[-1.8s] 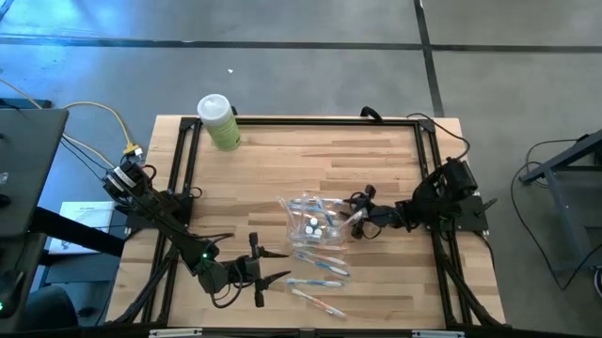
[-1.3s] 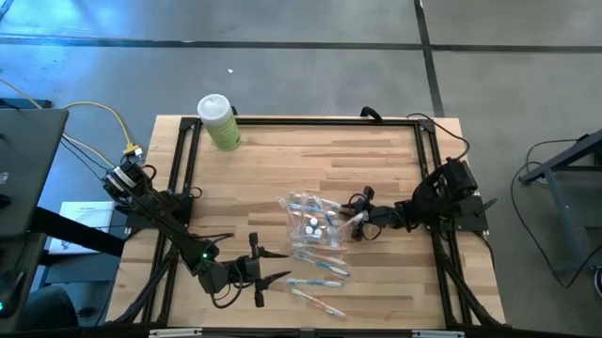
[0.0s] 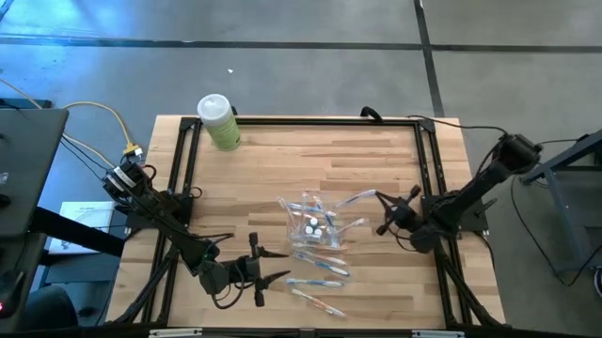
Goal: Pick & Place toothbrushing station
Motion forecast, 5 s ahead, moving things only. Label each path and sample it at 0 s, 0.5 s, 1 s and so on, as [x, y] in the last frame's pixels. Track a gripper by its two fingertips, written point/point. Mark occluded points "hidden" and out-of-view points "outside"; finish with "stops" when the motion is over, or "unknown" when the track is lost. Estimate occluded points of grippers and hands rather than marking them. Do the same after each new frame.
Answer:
wrapped blue and white toothbrush: [354, 199] [364, 193] [359, 193] [356, 205] [350, 213] [345, 218] [343, 221] [343, 221] [339, 223] [333, 225] [327, 214]
robot's left gripper: [289, 256]/[291, 270] [285, 239]/[289, 251] [285, 237]/[289, 249] [283, 237]/[288, 249] [283, 236]/[288, 249] [283, 237]/[289, 249] stops
robot's right gripper: [375, 193]/[375, 192] [384, 187]/[384, 187] [380, 185]/[380, 185] [371, 198]/[371, 198] [368, 207]/[368, 207] [362, 212]/[362, 212] [361, 215]/[361, 215] [361, 214]/[361, 213] [360, 214]/[361, 214] [345, 225]/[346, 225] [339, 234]/[341, 226]

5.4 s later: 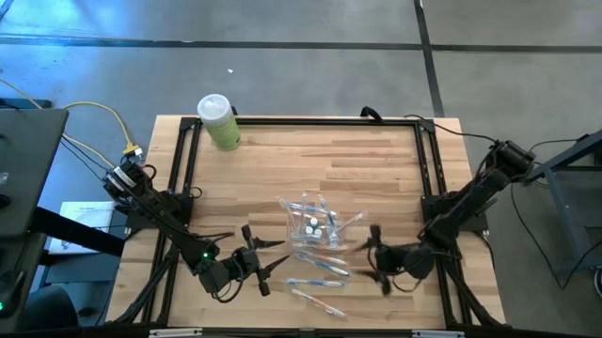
wrapped orange and white toothbrush: [319, 247] [319, 247] [319, 247] [319, 247] [319, 248] [319, 250] [320, 251] [323, 250] [329, 276] [334, 303] [334, 304]
robot's left gripper: [285, 242]/[290, 255] [287, 242]/[291, 255] [289, 249]/[292, 262] [288, 249]/[291, 262] [288, 249]/[291, 262] [288, 249]/[291, 263] [288, 249]/[291, 262] [288, 249]/[291, 262] [288, 253]/[290, 267] [301, 257]/[301, 271] [308, 275]/[307, 285]
robot's right gripper: [350, 270]/[348, 253] [356, 273]/[353, 260] [348, 275]/[345, 265] [346, 264]/[344, 254] [346, 255]/[344, 246] [344, 253]/[344, 243] [346, 250]/[346, 249] [350, 247]/[350, 247] [356, 260]/[356, 259] [353, 270]/[353, 270] [349, 272]/[349, 272]

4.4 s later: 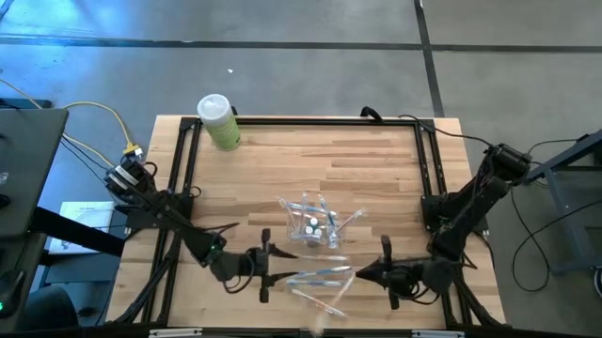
wrapped orange and white toothbrush: [334, 302] [334, 303] [330, 301] [323, 292] [319, 282] [316, 272] [312, 266] [309, 264] [286, 254] [287, 244] [294, 234]
robot's left gripper: [299, 258]/[299, 272] [308, 271]/[306, 282] [308, 276]/[307, 287] [314, 273]/[313, 283] [313, 272]/[313, 283] [311, 268]/[312, 280] [314, 263]/[314, 273] [314, 265]/[314, 266] [291, 256]/[292, 257] [302, 226]/[302, 227] [299, 224]/[299, 225]
robot's right gripper: [355, 273]/[355, 273] [349, 267]/[349, 267] [345, 266]/[345, 266] [337, 254]/[337, 254] [333, 244]/[333, 243] [334, 240]/[334, 240] [332, 236]/[332, 236] [334, 244]/[334, 241] [351, 263]/[354, 245] stops

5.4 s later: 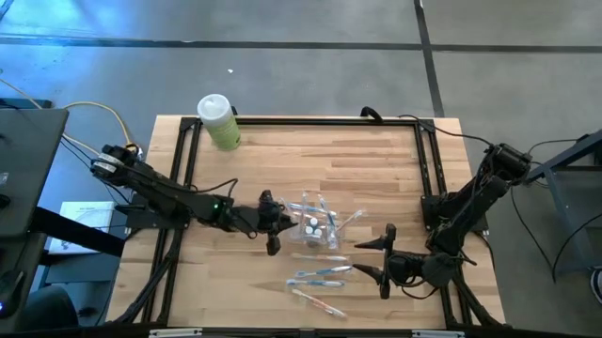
robot's left gripper: [297, 221]/[298, 222] [291, 223]/[292, 227] [291, 225]/[292, 230] [293, 226]/[294, 230] [292, 224]/[292, 228] [284, 225]/[285, 230] [275, 221]/[274, 226] [274, 208]/[274, 212] [275, 206]/[275, 211] [275, 198]/[276, 212] [277, 193]/[279, 207]
robot's right gripper: [352, 264]/[354, 247] [350, 263]/[352, 245] [348, 263]/[349, 246] [348, 263]/[349, 246] [348, 263]/[349, 246] [348, 263]/[349, 246] [348, 266]/[348, 249] [346, 265]/[347, 246] [343, 269]/[342, 250] stops

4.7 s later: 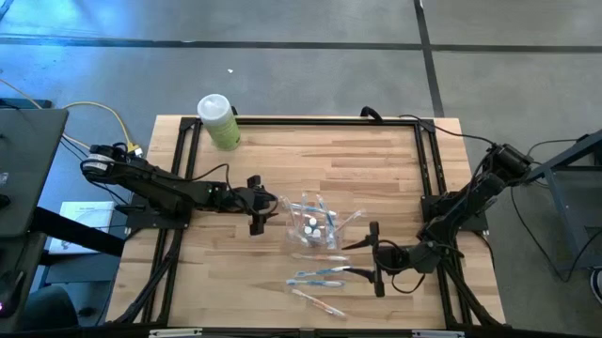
wrapped blue and white toothbrush: [309, 208] [309, 208] [309, 208] [303, 201] [293, 189] [282, 177] [290, 206] [307, 231] [322, 235] [327, 235] [329, 238]
robot's left gripper: [277, 198]/[278, 212] [283, 193]/[285, 206] [288, 196]/[289, 207] [287, 197]/[289, 205] [285, 201]/[285, 201] [273, 196]/[273, 196] [259, 220]/[259, 220] [283, 241]/[284, 241] [297, 244]/[297, 244] [302, 241]/[302, 241] [303, 243]/[303, 243]
robot's right gripper: [343, 268]/[342, 250] [342, 268]/[341, 249] [343, 267]/[342, 249] [343, 267]/[342, 249] [343, 267]/[342, 249] [343, 267]/[342, 249] [340, 264]/[340, 246] [334, 243]/[336, 224] [333, 243]/[333, 223] [330, 242]/[329, 224] [329, 237]/[329, 236]

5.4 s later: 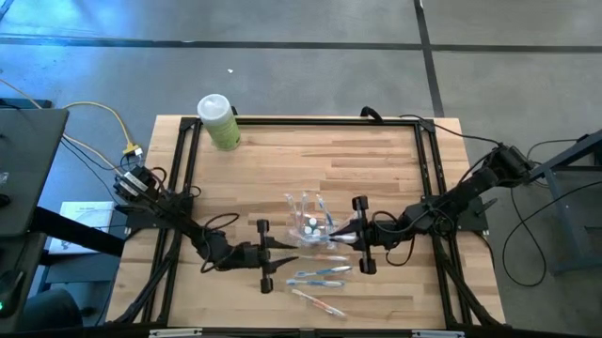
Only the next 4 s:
wrapped blue and white toothbrush: [330, 238] [362, 287] [355, 245] [347, 229] [338, 230] [330, 231] [334, 231] stops
robot's left gripper: [298, 249]/[299, 257] [282, 270]/[282, 286] [274, 266]/[275, 281] [269, 250]/[274, 264] stops
robot's right gripper: [329, 238]/[329, 238] [361, 288]/[361, 287] [348, 241]/[348, 240] [340, 223]/[340, 223] [334, 226]/[334, 225] [332, 230]/[335, 221] [337, 234]/[339, 220] [367, 248]/[367, 237] [368, 228]/[371, 217]

